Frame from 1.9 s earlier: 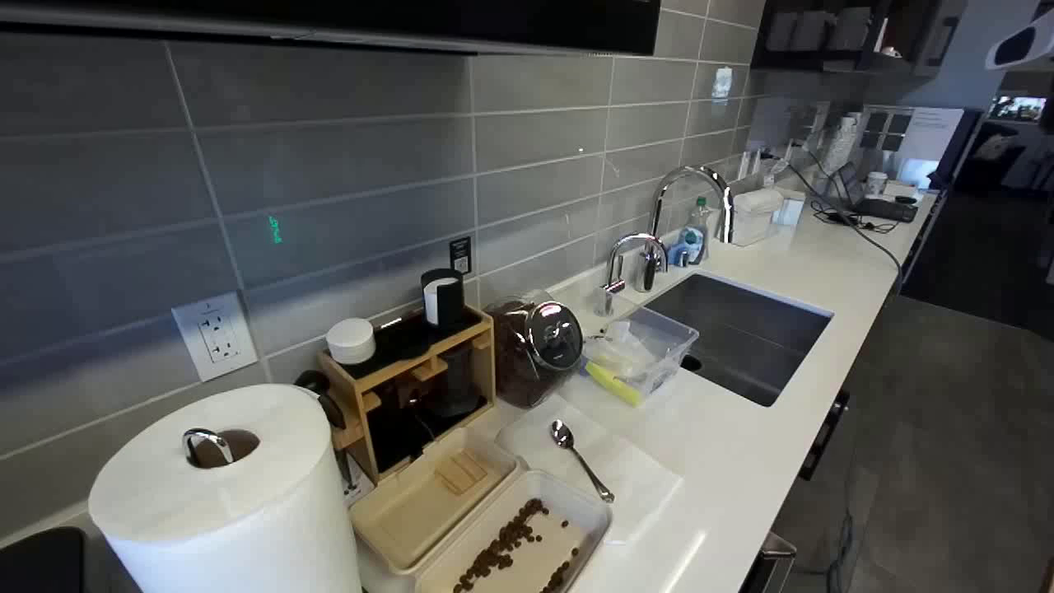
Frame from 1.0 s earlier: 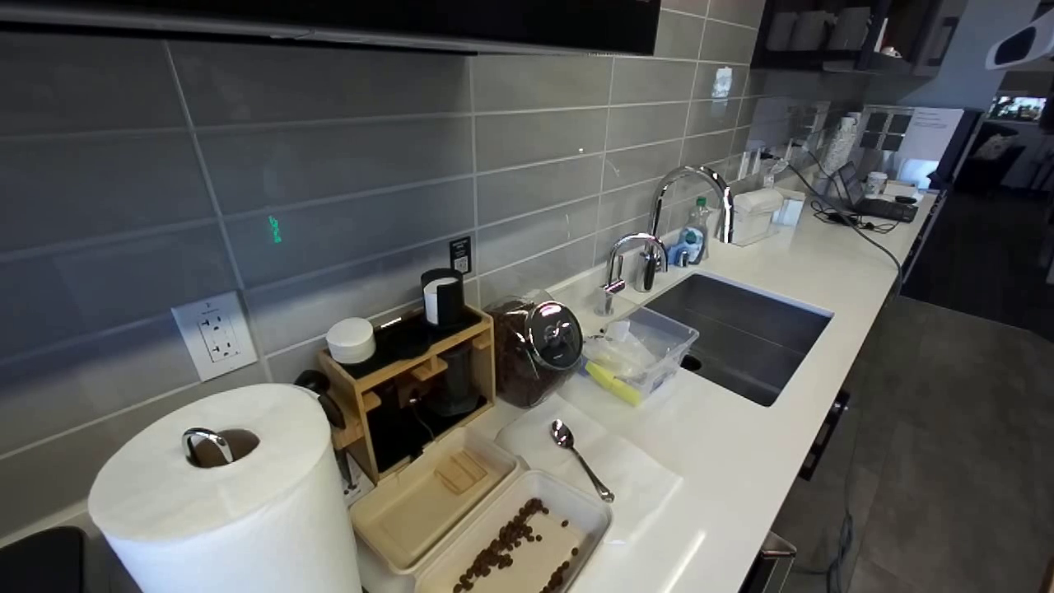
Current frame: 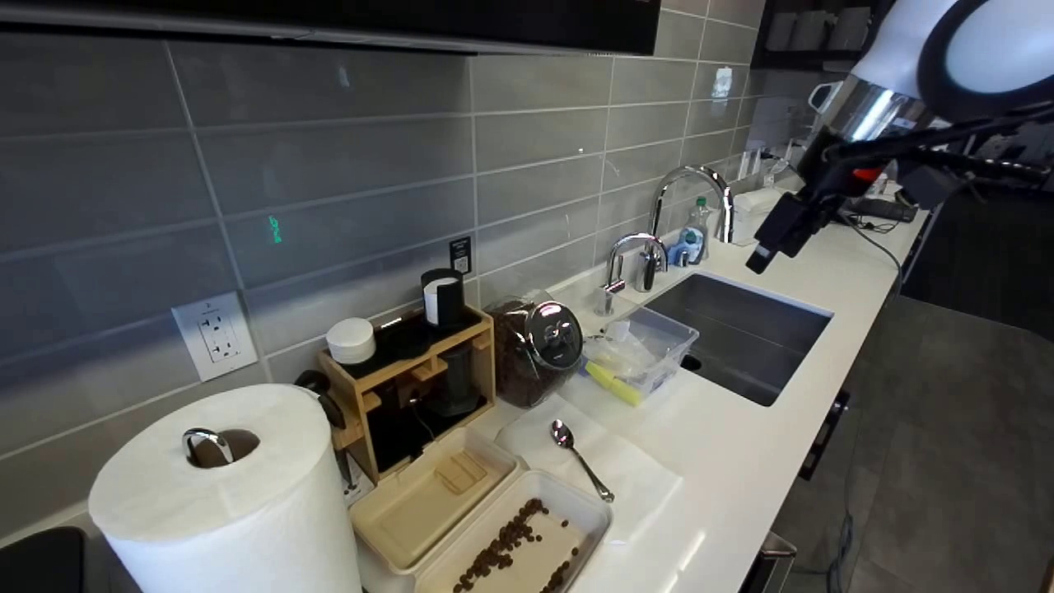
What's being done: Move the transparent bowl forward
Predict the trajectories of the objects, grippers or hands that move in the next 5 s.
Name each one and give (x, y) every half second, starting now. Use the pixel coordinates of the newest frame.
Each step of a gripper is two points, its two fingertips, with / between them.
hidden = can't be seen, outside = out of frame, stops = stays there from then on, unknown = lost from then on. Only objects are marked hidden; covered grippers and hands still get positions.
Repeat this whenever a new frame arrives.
transparent plastic container with items: (637, 354) (637, 354) (637, 354) (637, 354) (637, 354) (637, 354) (637, 354) (637, 354) (641, 354) (651, 355) (660, 355)
gripper: (784, 255)/(755, 270) (757, 245)/(725, 257) (739, 257)/(707, 268) (736, 257)/(704, 268) (704, 275)/(675, 289) (687, 276)/(661, 291) (680, 290)/(658, 304) (674, 308)/(654, 322) (666, 328)/(655, 338) (669, 333)/(668, 334) (683, 334)/(682, 335)

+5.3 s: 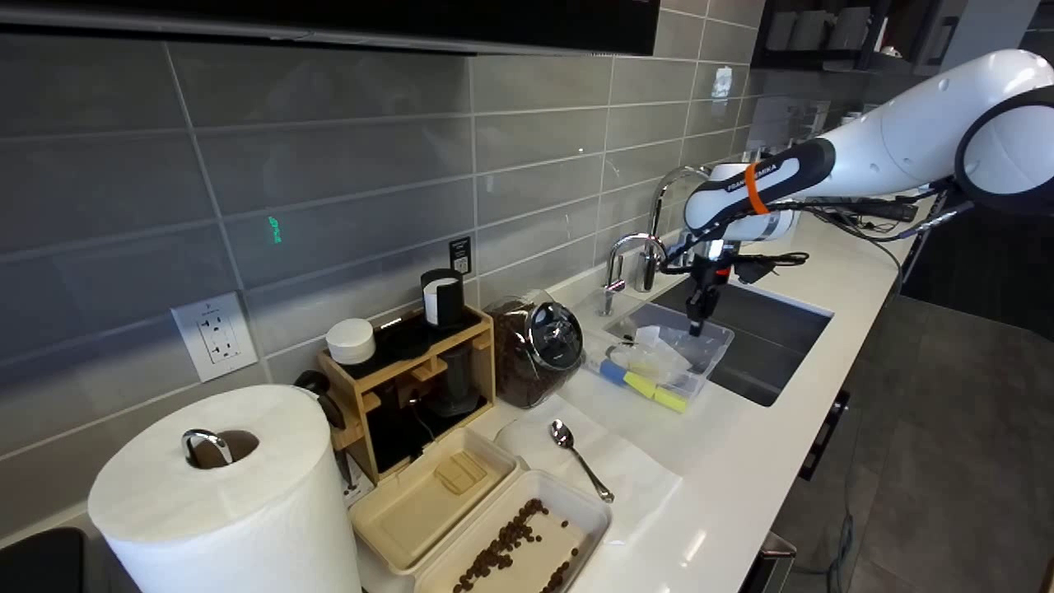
transparent plastic container with items: (665, 356) (694, 363) (721, 371) (747, 388) (765, 400) (772, 403) (763, 404) (736, 417) (728, 445) (716, 461) (710, 464)
gripper: (697, 336)/(696, 336) (730, 343)/(730, 344) (771, 350)/(771, 351) (785, 356)/(786, 357) (781, 357)/(782, 358) (776, 357)/(778, 358) (753, 350)/(756, 351) (717, 355)/(720, 356) (707, 374)/(710, 375) (696, 385)/(699, 386) (680, 383)/(702, 390)

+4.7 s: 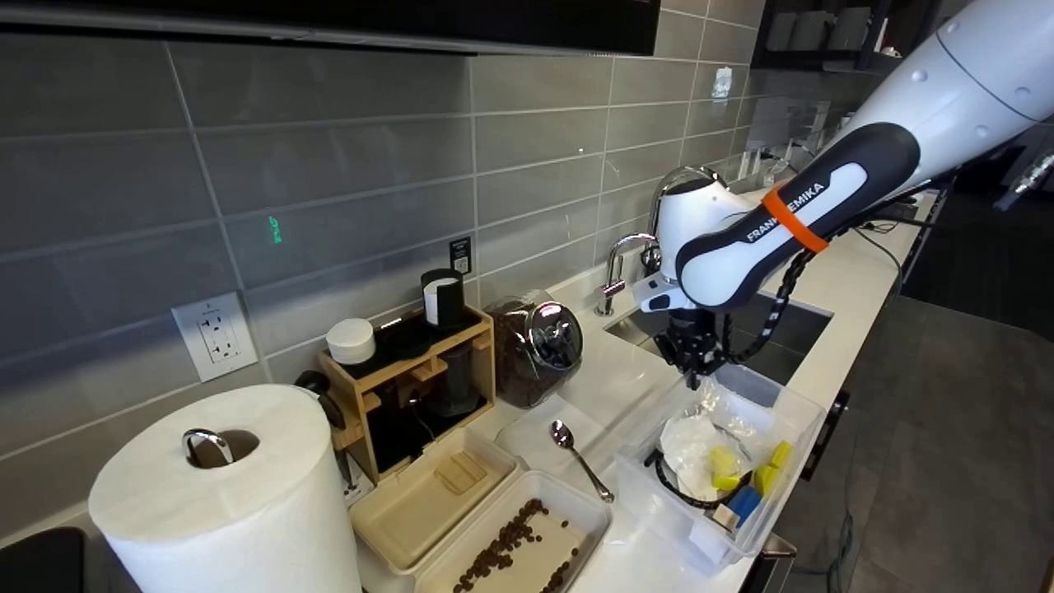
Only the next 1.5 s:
gripper: (691, 385)/(695, 387) (676, 379)/(706, 390) (682, 353)/(727, 371) (736, 321)/(775, 338)

